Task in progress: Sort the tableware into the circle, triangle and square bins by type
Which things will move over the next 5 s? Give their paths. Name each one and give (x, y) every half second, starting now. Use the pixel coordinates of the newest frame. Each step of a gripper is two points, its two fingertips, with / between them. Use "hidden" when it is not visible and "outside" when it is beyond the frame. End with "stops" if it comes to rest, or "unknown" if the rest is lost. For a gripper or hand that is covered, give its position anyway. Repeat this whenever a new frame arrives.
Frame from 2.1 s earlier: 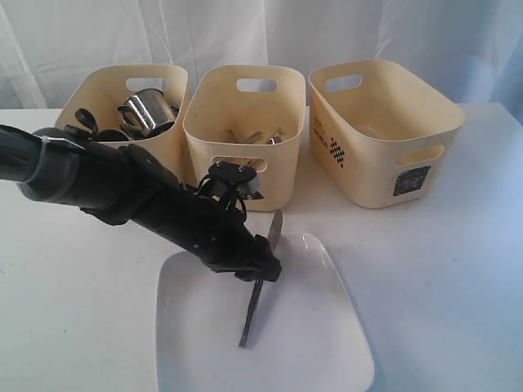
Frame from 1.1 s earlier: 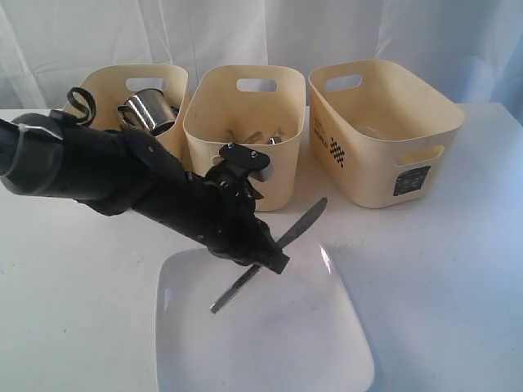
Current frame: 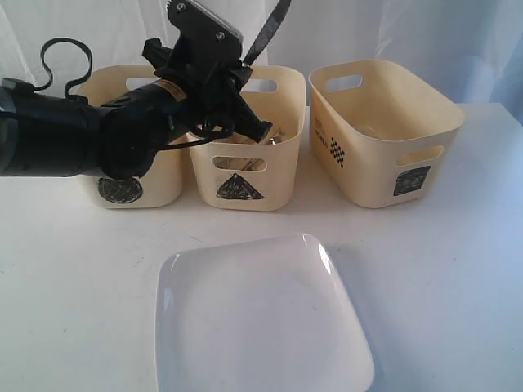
metal table knife: (244, 63) (222, 54) (237, 97) (246, 149) stops
left gripper: (261, 139)/(269, 127) (249, 101)/(253, 90) (255, 114)/(254, 95) (249, 117)/(244, 93) (227, 111)/(231, 100) (136, 196)/(147, 154) (45, 281)/(62, 208) outside outside outside outside

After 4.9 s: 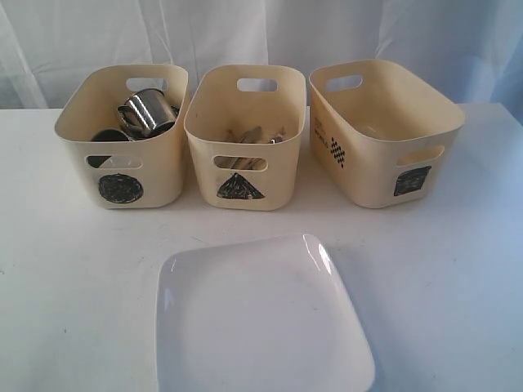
white square plate: (260, 322) (260, 322) (260, 322) (260, 322) (260, 322) (257, 322) (244, 319) (246, 296) (252, 267) (259, 214) (318, 127)
right gripper: outside (413, 198)/(423, 227) (364, 251)/(372, 288) (340, 278)/(349, 325) (328, 283)/(334, 333) (315, 273)/(324, 329) (309, 276)/(328, 328) (315, 236)/(329, 277) (326, 209)/(335, 241) (345, 157)/(347, 184) (400, 63)/(401, 95)

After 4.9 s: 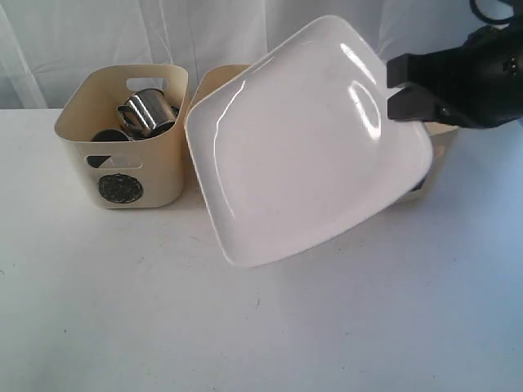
metal table knife: hidden (246, 149) (246, 149) (246, 149) (246, 149) (246, 149) (246, 149) (246, 149) (240, 148) (232, 147) (232, 147)
white square plate: (305, 141) (368, 72) (417, 24) (424, 42) (413, 75) (406, 95) (400, 110) (400, 109) (383, 107) (360, 106) (360, 106)
cream bin with square mark: (382, 133) (382, 133) (382, 133) (382, 133) (383, 134) (383, 134) (383, 135) (382, 133) (367, 128) (346, 124) (346, 124)
cream bin with triangle mark: (245, 137) (245, 137) (245, 137) (245, 137) (245, 137) (245, 137) (245, 137) (245, 137) (241, 136) (235, 134) (235, 134)
right gripper: (388, 73)/(389, 109) (449, 22)/(447, 42) outside (442, 20)/(451, 27) (447, 18)/(455, 25) (456, 14)/(461, 22) (466, 28)/(474, 43) (472, 81)/(488, 124) (451, 78)/(445, 133) (415, 44)/(402, 82) (403, 43)/(400, 54)

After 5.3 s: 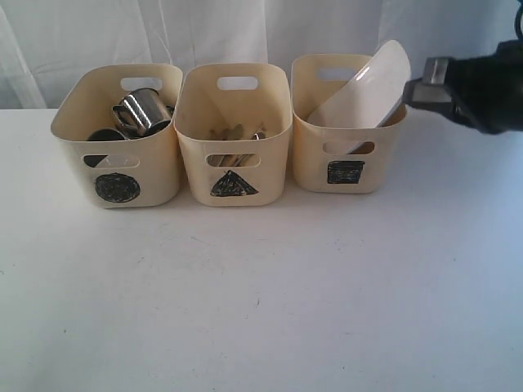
right gripper: (408, 87)/(404, 99) (475, 144)/(513, 232) (498, 151)/(521, 236) outside outside outside outside outside outside outside outside

